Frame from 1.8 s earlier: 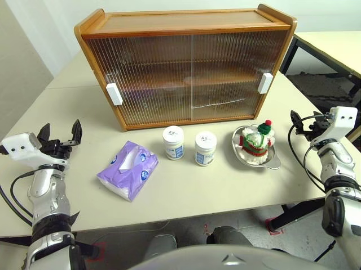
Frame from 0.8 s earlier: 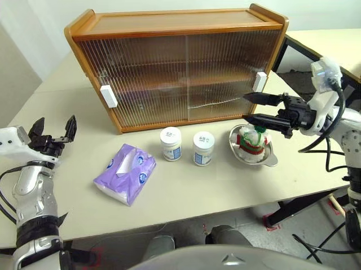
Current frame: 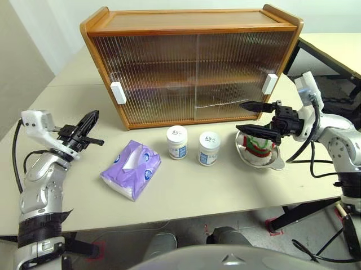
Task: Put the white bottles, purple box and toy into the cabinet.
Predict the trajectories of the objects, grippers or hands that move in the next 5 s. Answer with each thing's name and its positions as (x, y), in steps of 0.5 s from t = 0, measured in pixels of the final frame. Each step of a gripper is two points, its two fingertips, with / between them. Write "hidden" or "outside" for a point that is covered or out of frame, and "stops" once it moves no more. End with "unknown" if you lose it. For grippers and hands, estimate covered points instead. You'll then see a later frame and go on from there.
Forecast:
ribbed glass sliding door: (152, 81) (152, 81) (155, 80) (159, 80) (176, 79) (187, 78) (206, 77) (225, 77) (232, 76) stops
left gripper: (96, 110)/(99, 111) (105, 98)/(108, 100) (114, 94)/(116, 95) (117, 92)/(120, 93) (134, 86)/(137, 88) (145, 84)/(148, 86) (163, 82)/(166, 84) (181, 83)/(183, 85) (183, 81)/(185, 83) (169, 81)/(177, 89) (135, 86)/(150, 105)
right gripper: (239, 105)/(235, 126) (239, 102)/(235, 124) (238, 102)/(234, 124) (237, 102)/(234, 123) (237, 102)/(233, 124) (237, 102)/(233, 123) (237, 102)/(233, 124) (237, 103)/(232, 124) (237, 103)/(232, 124) (236, 102)/(231, 123) (232, 101)/(228, 122)

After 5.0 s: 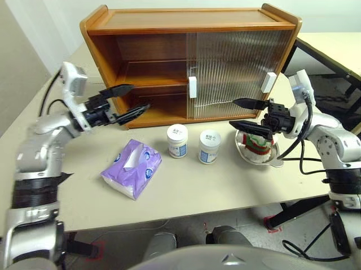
ribbed glass sliding door: (232, 76) (229, 76) (226, 75) stops
purple tissue pack: (132, 169) (129, 170) (127, 170) (125, 170) (126, 170) (127, 171) (125, 171) (124, 172) (124, 172) (127, 168) (133, 152)
left gripper: (135, 86)/(150, 105) (125, 122)/(137, 142) (113, 144)/(124, 164) (102, 155)/(113, 175) (110, 163)/(118, 175) (118, 171)/(121, 175) (115, 171)/(119, 177) (110, 170)/(118, 181) (108, 169)/(117, 181) (115, 160)/(119, 164) (124, 133)/(126, 137)

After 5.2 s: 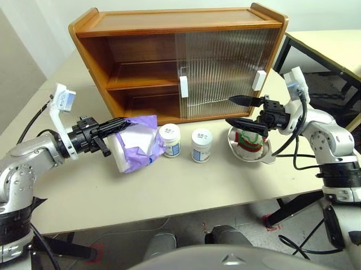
purple tissue pack: (136, 143) (134, 127) (140, 103) (138, 86) (135, 72) (143, 68) (147, 67) (149, 66) stops
left gripper: (127, 119)/(130, 123) (123, 100)/(127, 104) (122, 75)/(127, 80) (119, 65)/(123, 69) (114, 54)/(118, 56) (122, 57)/(126, 58) (129, 54)/(138, 46) (127, 49)/(146, 37) (133, 69)/(152, 67) (150, 77)/(153, 76) (147, 70)/(157, 72)

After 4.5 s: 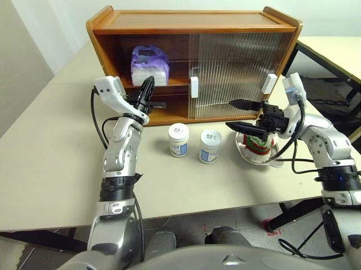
purple tissue pack: (150, 66) (149, 64) (148, 62) stops
white bottle with blue label: (177, 140) (177, 140) (177, 140) (177, 140) (177, 140) (175, 140) (175, 140) (175, 140) (172, 137) (160, 125) (159, 115)
left gripper: (150, 77)/(153, 76) (147, 70)/(157, 72) (144, 63)/(161, 68) (144, 86)/(164, 100) (152, 128)/(164, 148) (159, 132)/(170, 150) (164, 134)/(175, 151) (169, 134)/(180, 151) (167, 135)/(178, 147) (155, 125)/(167, 135) (153, 115)/(166, 124)

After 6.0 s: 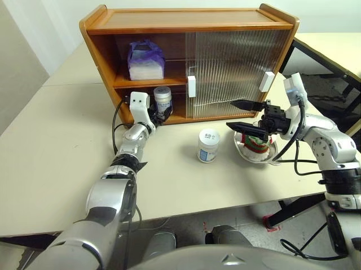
white bottle with blue label: (163, 101) (164, 101) (165, 102) (166, 102) (168, 101) (171, 101) (174, 101) stops
left gripper: (156, 102)/(171, 106) (153, 103)/(166, 106) (150, 104)/(158, 106) (147, 105)/(149, 105) (152, 103)/(155, 103) (158, 102)/(160, 102) (163, 100)/(166, 101) (168, 111)/(174, 119) (177, 125)/(185, 142) (189, 135)/(196, 156) (197, 134)/(204, 155)

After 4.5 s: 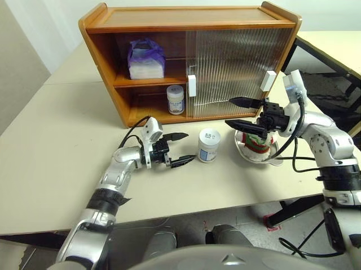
white bottle with blue label: (208, 145) (208, 145) (208, 145) (203, 139) (170, 117) (149, 105) (146, 104) (148, 103) (151, 102) stops
left gripper: (189, 135)/(196, 156) (197, 134)/(204, 155) (203, 136)/(209, 156) (199, 134)/(207, 150) (165, 118)/(178, 125) (143, 108)/(159, 111) (139, 106)/(156, 108) (140, 104)/(159, 106) (142, 102)/(161, 103) (145, 98)/(165, 101) (159, 100)/(180, 109)

